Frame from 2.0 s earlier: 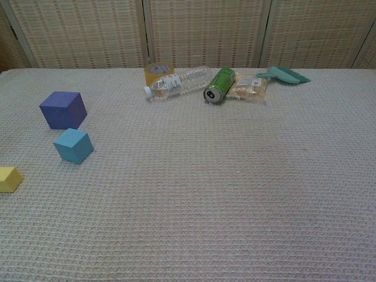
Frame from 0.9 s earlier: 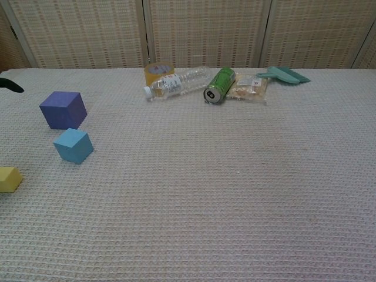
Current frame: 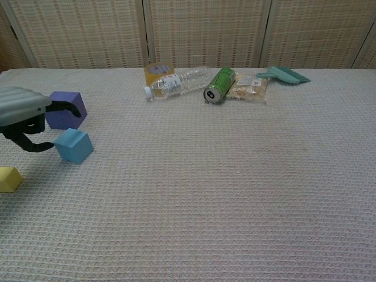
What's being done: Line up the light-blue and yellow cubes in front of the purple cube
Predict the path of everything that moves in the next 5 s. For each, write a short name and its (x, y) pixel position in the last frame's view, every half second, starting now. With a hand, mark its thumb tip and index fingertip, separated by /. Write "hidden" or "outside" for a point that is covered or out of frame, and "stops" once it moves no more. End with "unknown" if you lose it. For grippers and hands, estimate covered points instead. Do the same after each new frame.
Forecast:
light-blue cube: (73, 146) (73, 146) (73, 147) (44, 134) (35, 129) (50, 129) (50, 130) (51, 132) stops
five-fingered robot hand: (53, 145)/(79, 116) (60, 148)/(83, 125) (63, 150)/(79, 131) (34, 138)/(49, 118) (26, 133)/(40, 113) (42, 131)/(54, 112) (43, 132)/(55, 115) (44, 133)/(55, 117) (46, 135)/(59, 117) (42, 144)/(59, 125) (36, 160)/(60, 134)

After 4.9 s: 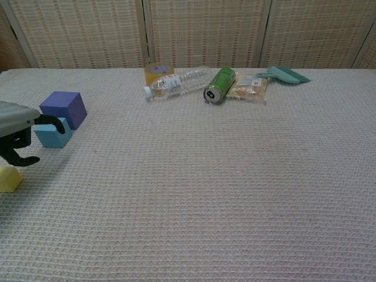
five-fingered robot hand: (39, 159)/(63, 133) (24, 165)/(49, 139) (21, 163)/(44, 139) (24, 161)/(47, 138) (26, 159)/(49, 137) (27, 159)/(50, 135) (20, 159)/(44, 131) (10, 172)/(35, 143) (5, 185)/(26, 159) (1, 190)/(17, 168) (4, 186)/(16, 167)

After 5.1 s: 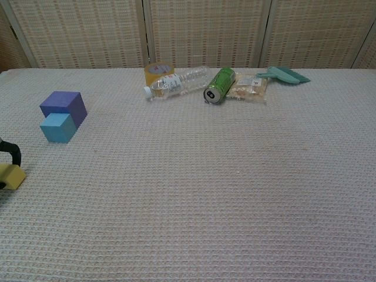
yellow cube: (9, 177) (29, 146) (46, 147) (55, 149) (56, 150) (56, 150) (56, 150) (55, 149) (52, 147) (49, 148) (49, 148)
five-fingered robot hand: (5, 184)/(16, 166) (27, 153)/(38, 136) (42, 153)/(52, 137) (47, 153)/(60, 137) (44, 163)/(63, 141) (45, 178)/(72, 147) (42, 186)/(71, 153) (40, 186)/(68, 153) (37, 185)/(64, 149) stops

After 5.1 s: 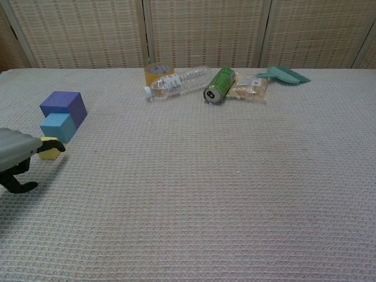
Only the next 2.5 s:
five-fingered robot hand: (38, 184)/(64, 151) (17, 192)/(45, 156) (20, 190)/(47, 156) (23, 185)/(50, 151) (25, 183)/(50, 151) (23, 184)/(50, 148)

